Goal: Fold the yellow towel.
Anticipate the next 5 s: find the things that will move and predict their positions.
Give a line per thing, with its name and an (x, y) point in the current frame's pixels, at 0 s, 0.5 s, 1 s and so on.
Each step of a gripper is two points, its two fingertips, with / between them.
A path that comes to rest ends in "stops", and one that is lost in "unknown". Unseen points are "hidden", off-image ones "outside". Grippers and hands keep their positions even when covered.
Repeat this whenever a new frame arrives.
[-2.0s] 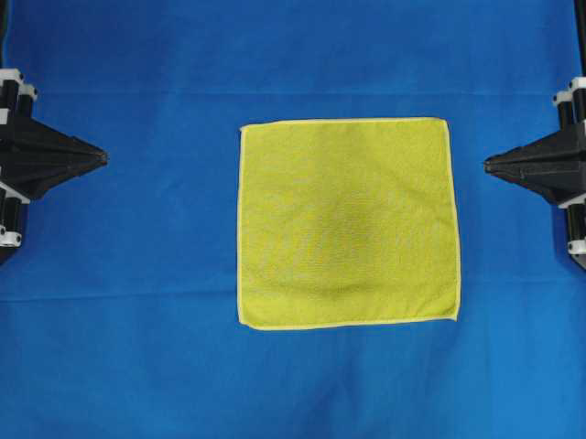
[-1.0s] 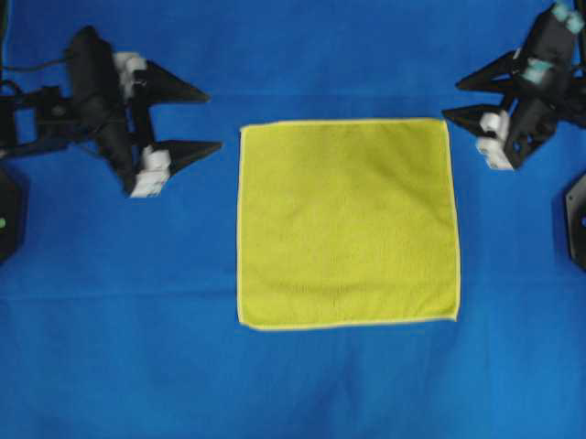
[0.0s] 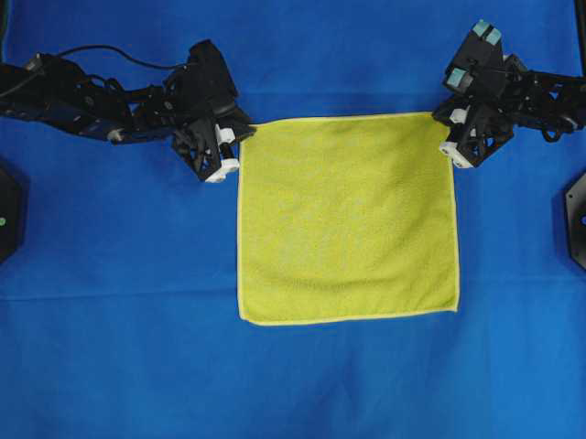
yellow towel: (347, 219) (345, 212) (344, 212) (344, 237) (341, 259) (340, 260) (341, 263) (342, 264) (342, 264) (342, 264) (344, 251)
robot's left gripper: (249, 121)/(255, 134) (247, 121)/(249, 128) (249, 117)/(251, 124) (246, 198)/(246, 205) (241, 269)/(241, 276) (242, 286)/(242, 294) (241, 310)/(233, 349) (254, 270)/(249, 309) (251, 197)/(254, 232) (254, 200)/(257, 233) (256, 211)/(257, 224)
robot's right gripper: (435, 124)/(444, 110) (435, 122)/(443, 108) (446, 114)/(455, 100) (439, 177)/(445, 162) (436, 254)/(440, 239) (433, 277)/(436, 261) (442, 327)/(445, 284) (446, 304)/(445, 258) (438, 231)/(450, 189) (435, 227)/(450, 189) (435, 226)/(440, 210)

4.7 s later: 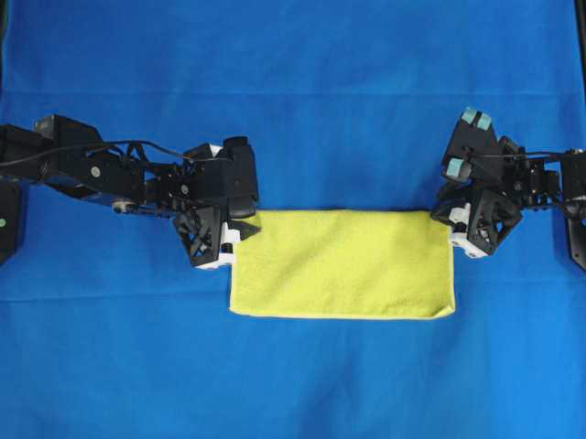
yellow towel: (342, 264) (346, 241) (351, 218) (355, 194) (375, 180) (391, 173) (411, 180) (432, 188) (402, 204) (369, 214) (358, 214)
robot's left gripper: (254, 200)/(258, 233) (256, 216)/(257, 224) (254, 211)/(255, 219) (257, 189)/(258, 199) (281, 218)/(281, 227) (377, 273)/(375, 283) (411, 287)/(410, 298) (481, 302)/(480, 312) (399, 303)/(398, 313) (347, 314)/(346, 324) (347, 303)/(340, 347)
robot's right gripper: (432, 227)/(447, 189) (437, 227)/(442, 213) (444, 214)/(450, 199) (464, 191)/(469, 174) (460, 118)/(469, 104) (417, 56)/(428, 42) (408, 47)/(419, 32) (459, 55)/(470, 40) (383, 77)/(392, 62) (328, 96)/(336, 81) (322, 103)/(338, 69)

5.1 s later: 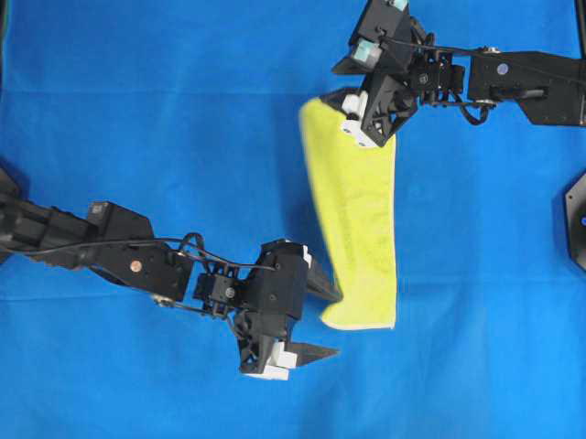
yellow towel: (356, 214) (337, 224) (337, 224) (337, 224) (337, 224) (337, 224) (337, 222) (336, 219) (336, 204) (335, 191) (334, 204)
robot's left gripper: (344, 298)/(335, 359) (283, 283)/(276, 343) (243, 235)/(233, 297) (212, 195)/(202, 259) (227, 179)/(221, 242) (277, 125)/(288, 176) (284, 97)/(302, 139) (299, 116)/(302, 123) (304, 109)/(307, 116) (309, 81)/(312, 88) (305, 125)/(307, 134)
robot's right gripper: (319, 108)/(342, 60) (337, 105)/(360, 55) (423, 138)/(438, 79) (456, 164)/(465, 106) (446, 158)/(457, 100) (392, 131)/(414, 83) (370, 140)/(391, 97) (374, 129)/(381, 115) (379, 119)/(387, 105) (386, 104)/(395, 89) (387, 128)/(395, 112)

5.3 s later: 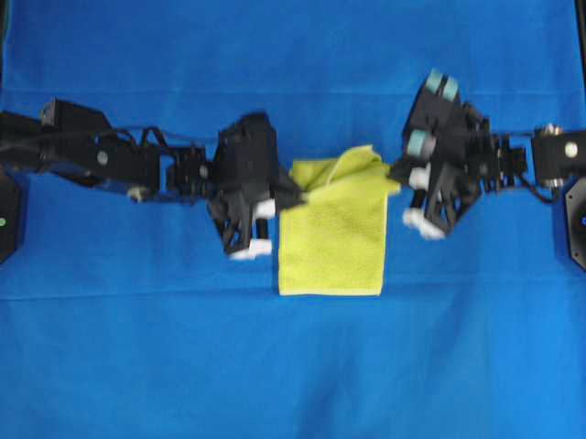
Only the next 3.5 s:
yellow towel: (334, 222) (332, 228) (331, 234) (329, 240) stops
robot's left gripper: (305, 194)/(306, 203) (294, 260)/(293, 269) (290, 267)/(289, 276) (291, 246)/(287, 299) (290, 248)/(283, 301) (223, 219)/(209, 281) (118, 185)/(103, 247) (86, 167)/(77, 224)
robot's right gripper: (389, 182)/(395, 166) (385, 252)/(389, 234) (375, 262)/(379, 244) (371, 289)/(381, 238) (389, 285)/(397, 227) (460, 233)/(462, 162) (520, 201)/(525, 135) (517, 197)/(523, 135)

